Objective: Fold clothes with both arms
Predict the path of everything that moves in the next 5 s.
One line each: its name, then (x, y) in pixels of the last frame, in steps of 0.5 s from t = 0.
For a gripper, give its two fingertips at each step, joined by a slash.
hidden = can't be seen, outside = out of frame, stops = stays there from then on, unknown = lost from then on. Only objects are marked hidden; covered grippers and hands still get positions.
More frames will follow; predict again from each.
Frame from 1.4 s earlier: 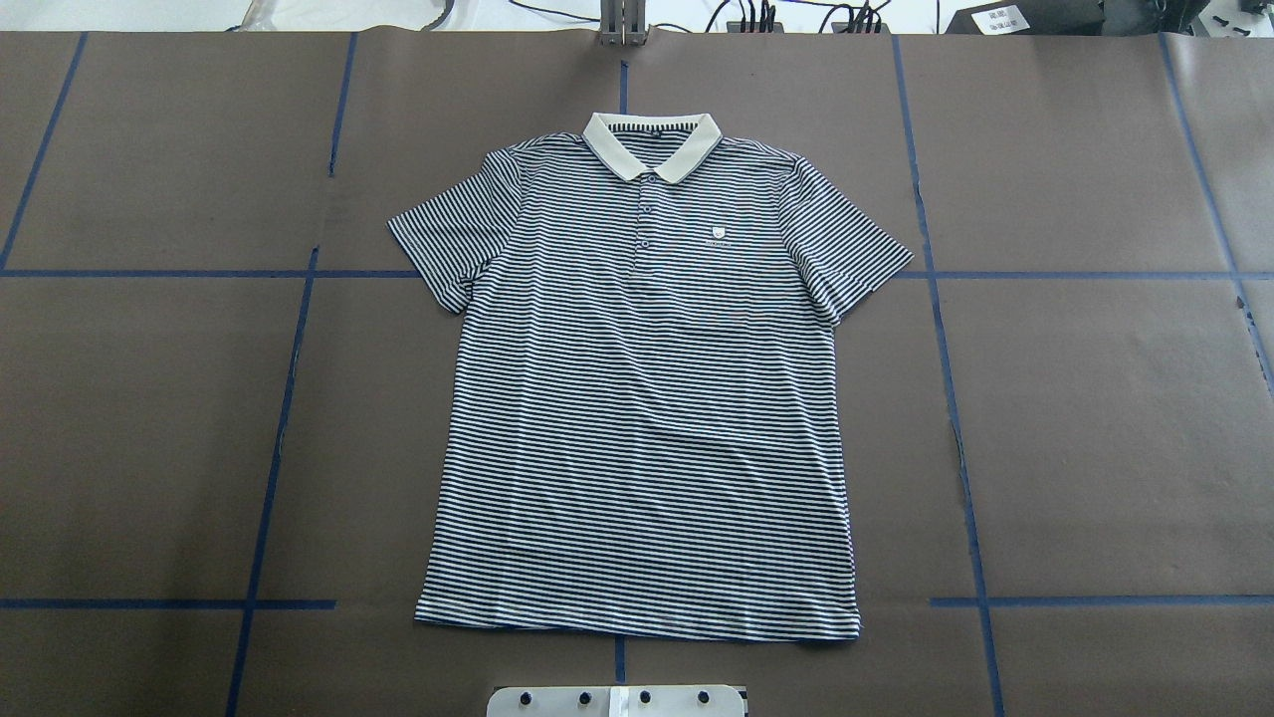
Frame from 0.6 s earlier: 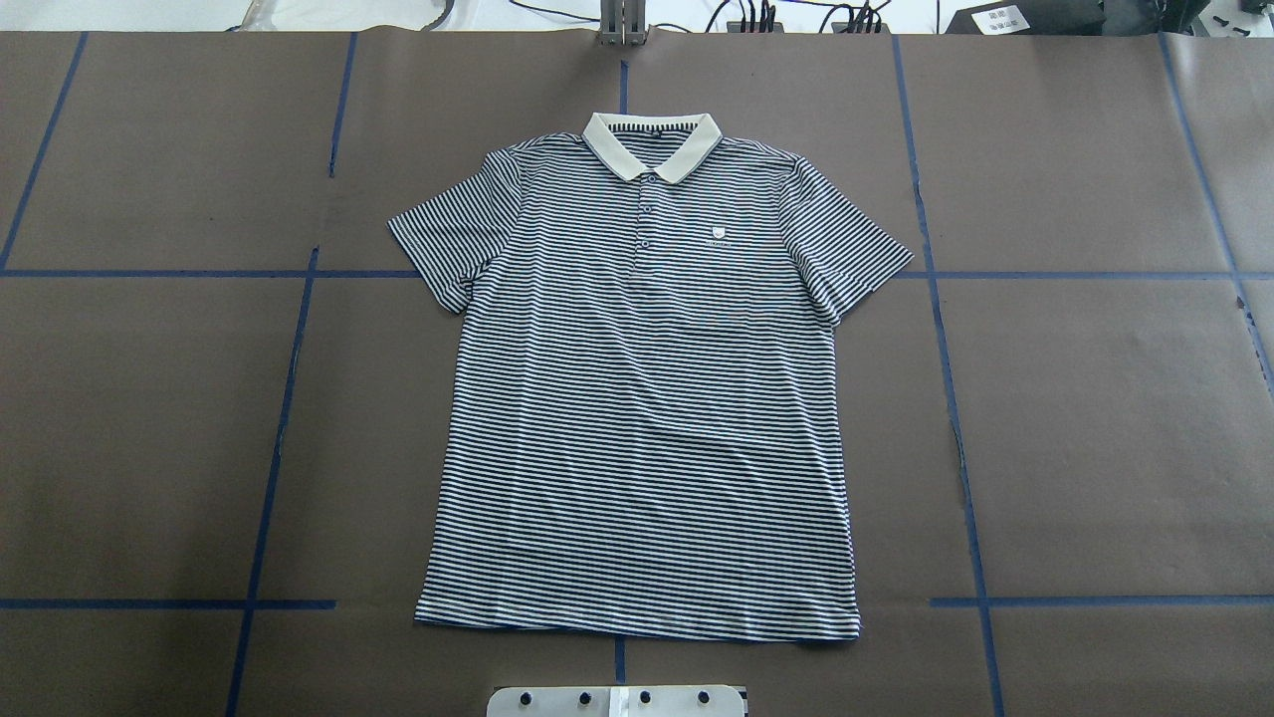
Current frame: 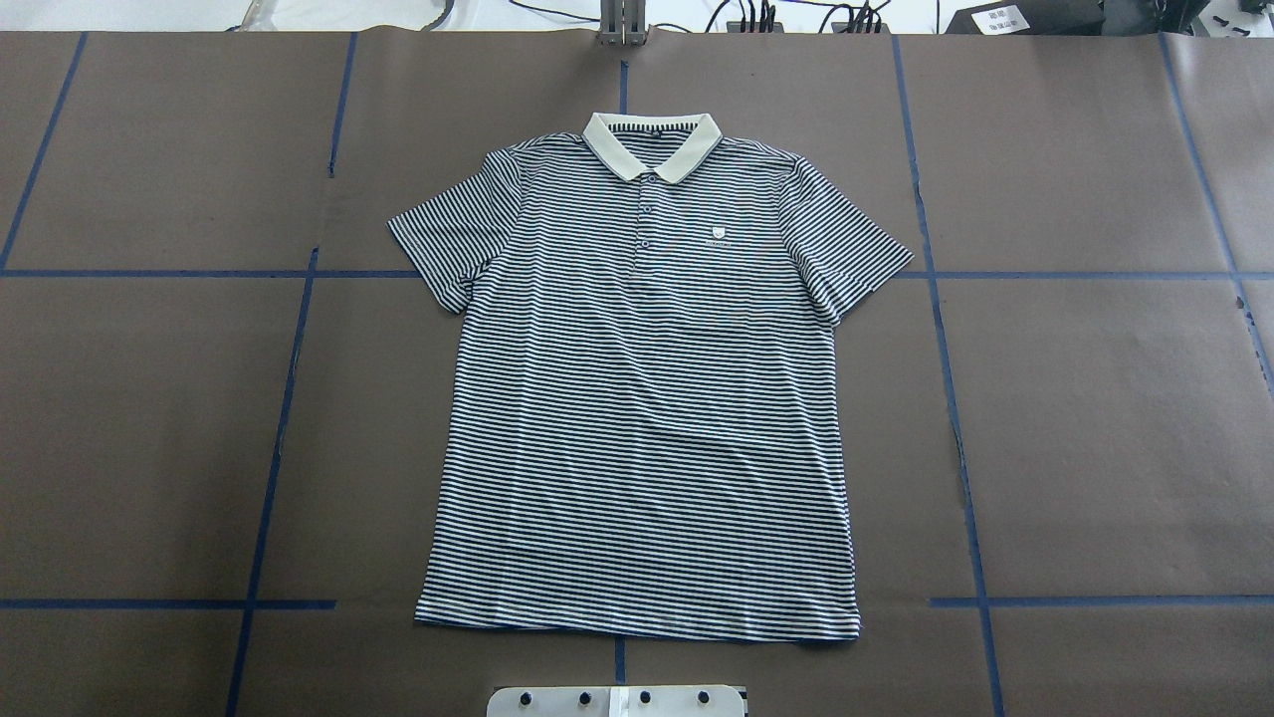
robot's right gripper: outside outside (1091, 147)/(1159, 148) (939, 193)/(998, 201) (886, 228)/(935, 234) (875, 243)/(916, 247) (875, 247)/(915, 251) (876, 250)/(911, 253) (885, 243)/(886, 243) (810, 218)/(811, 218) (751, 208)/(751, 208)

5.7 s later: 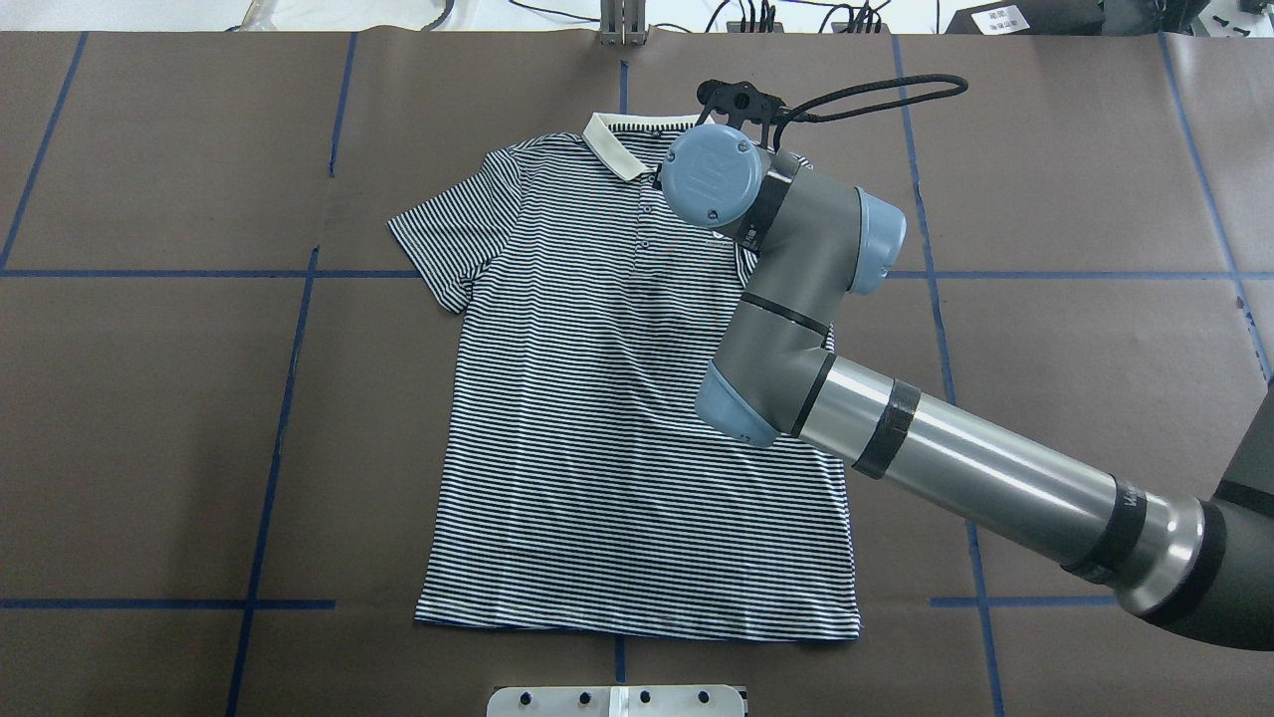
robot's left gripper: outside outside outside outside outside/(49, 168) (220, 157)/(273, 158) (324, 172)/(361, 170) (367, 200)/(403, 201) (376, 214)/(413, 216) (384, 222)/(415, 223) (394, 225)/(412, 226)
robot's right gripper: (699, 194)/(739, 205) (687, 180)/(758, 193) (671, 173)/(738, 195) (715, 186)/(786, 194) (849, 173)/(923, 168) (951, 181)/(1024, 178) (962, 187)/(1035, 184) (967, 191)/(1040, 188) stops

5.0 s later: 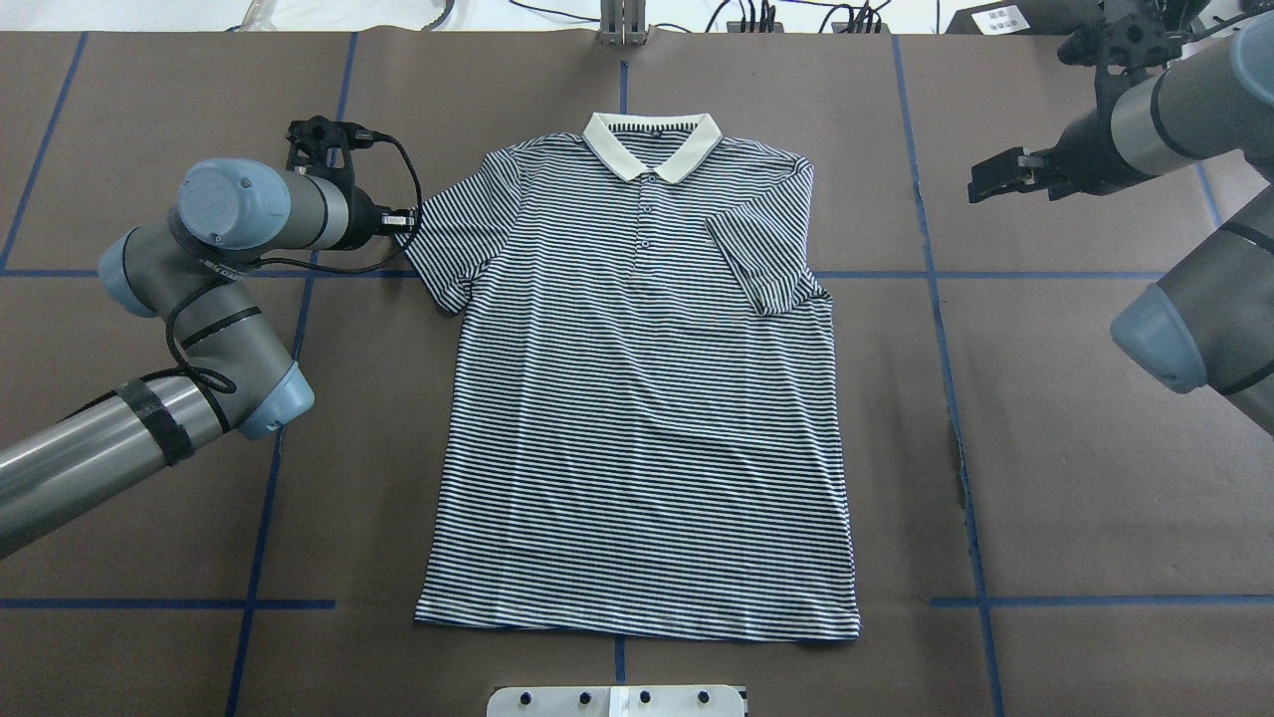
robot's left gripper: (393, 225)/(412, 226) (417, 215)/(419, 215) (473, 201)/(475, 201) (552, 206)/(554, 206) (557, 216)/(605, 216) (518, 241)/(594, 244) (468, 319)/(546, 328) (443, 390)/(521, 404) (416, 427)/(492, 442) (411, 440)/(488, 453) (411, 443)/(489, 456)
robot's right gripper: (971, 195)/(1045, 193) (971, 195)/(1045, 192) (971, 194)/(1044, 192) (971, 193)/(1044, 191) (970, 193)/(1043, 192) (934, 220)/(1008, 228) (887, 369)/(963, 387) (843, 504)/(912, 526) (840, 570)/(900, 595) (837, 586)/(885, 610) (825, 600)/(873, 623)

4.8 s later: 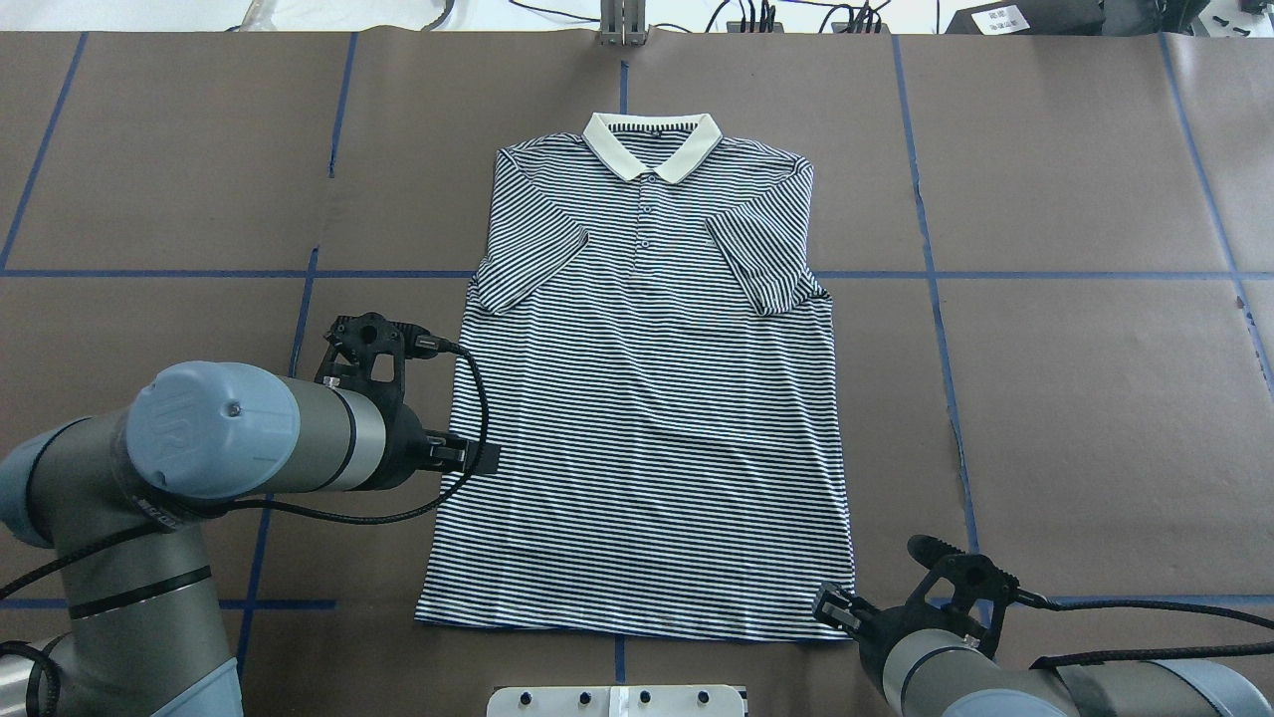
robot's left gripper: (411, 443)/(489, 455) (412, 443)/(489, 456) (412, 443)/(489, 456) (412, 443)/(490, 456) (413, 443)/(491, 456) (421, 468)/(499, 479) (429, 563)/(504, 563) (436, 614)/(484, 611) (421, 620)/(470, 616) (423, 622)/(466, 620) (445, 620)/(452, 619)
robot's right gripper: (830, 595)/(877, 619) (821, 616)/(869, 638) (823, 629)/(869, 651) (826, 631)/(866, 650) (842, 628)/(842, 628) (854, 592)/(854, 592) (863, 595)/(864, 595) (861, 606)/(862, 606) stops

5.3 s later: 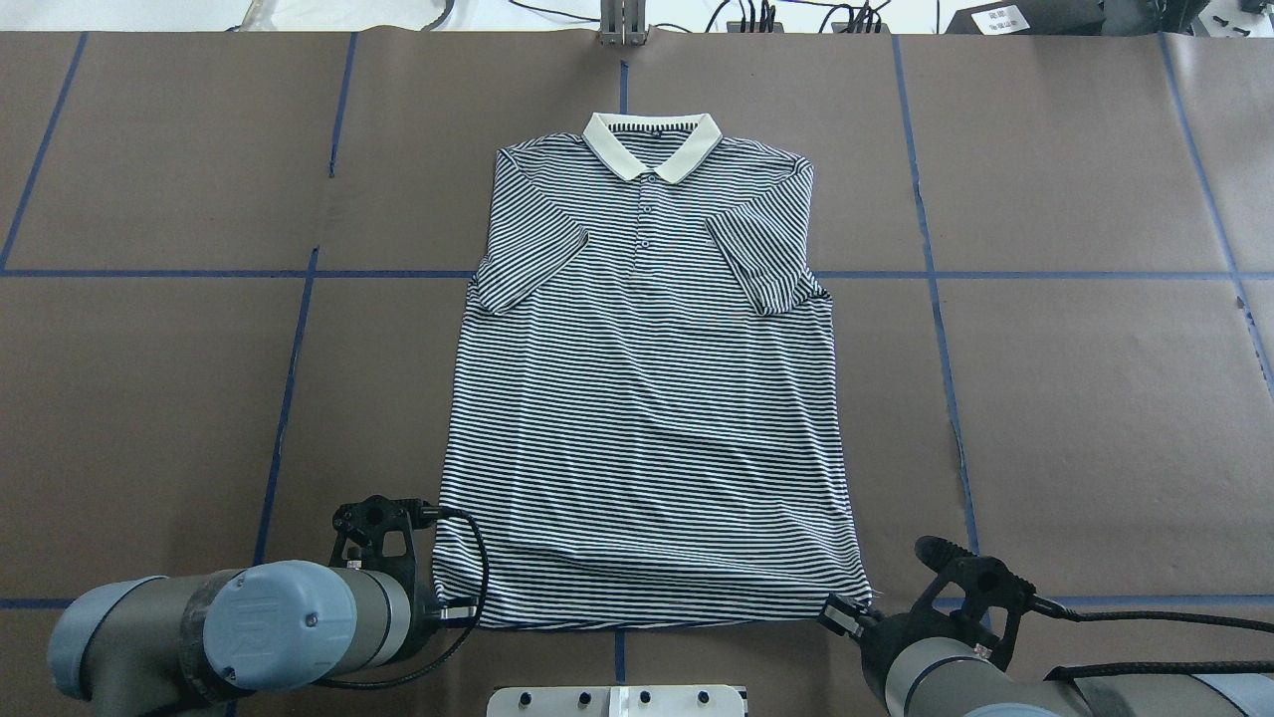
striped polo shirt: (645, 392) (643, 415) (639, 464) (637, 418) (637, 361) (638, 328) stops
robot's left gripper: (448, 613)/(449, 613) (439, 613)/(440, 613) (393, 651)/(394, 650) (406, 542)/(407, 542) (417, 340)/(419, 340) (438, 220)/(440, 220) (442, 193)/(443, 193) (457, 203)/(458, 203) (429, 212)/(455, 217) (379, 251)/(446, 272) (390, 363)/(449, 380)
robot's right gripper: (860, 611)/(861, 612) (860, 624)/(860, 624) (905, 659)/(906, 659) (882, 561)/(883, 561) (856, 364)/(856, 364) (836, 250)/(836, 250) (815, 223)/(816, 223) (812, 231)/(813, 231) (805, 225)/(830, 233) (802, 209)/(872, 225) (806, 209)/(876, 224)

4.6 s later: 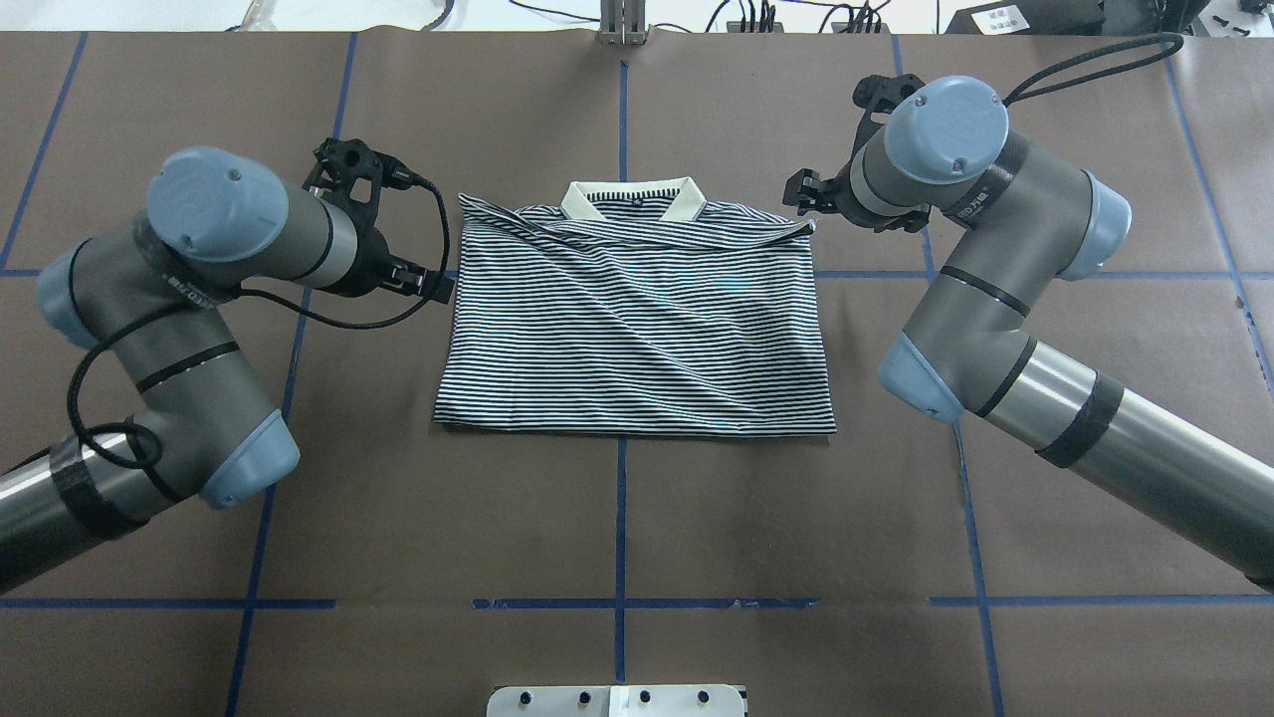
striped polo shirt: (635, 321) (635, 321) (635, 321) (635, 321) (622, 317) (567, 300) (525, 264) (516, 258) stops
robot's left gripper: (377, 267)/(444, 288) (397, 376)/(453, 390) (432, 411)/(462, 417) (446, 417)/(446, 417) (408, 381)/(408, 381) (343, 246)/(343, 246) (355, 141)/(356, 141) (342, 98)/(358, 104) (308, 78)/(367, 103) stops
robot's right gripper: (803, 209)/(873, 225) (806, 209)/(876, 224) (809, 209)/(879, 225) (810, 210)/(880, 225) (812, 210)/(882, 226) (813, 211)/(883, 227) (809, 209)/(879, 227) (785, 224)/(853, 242) (699, 216)/(755, 241) (641, 222)/(671, 240) (640, 230)/(670, 249)

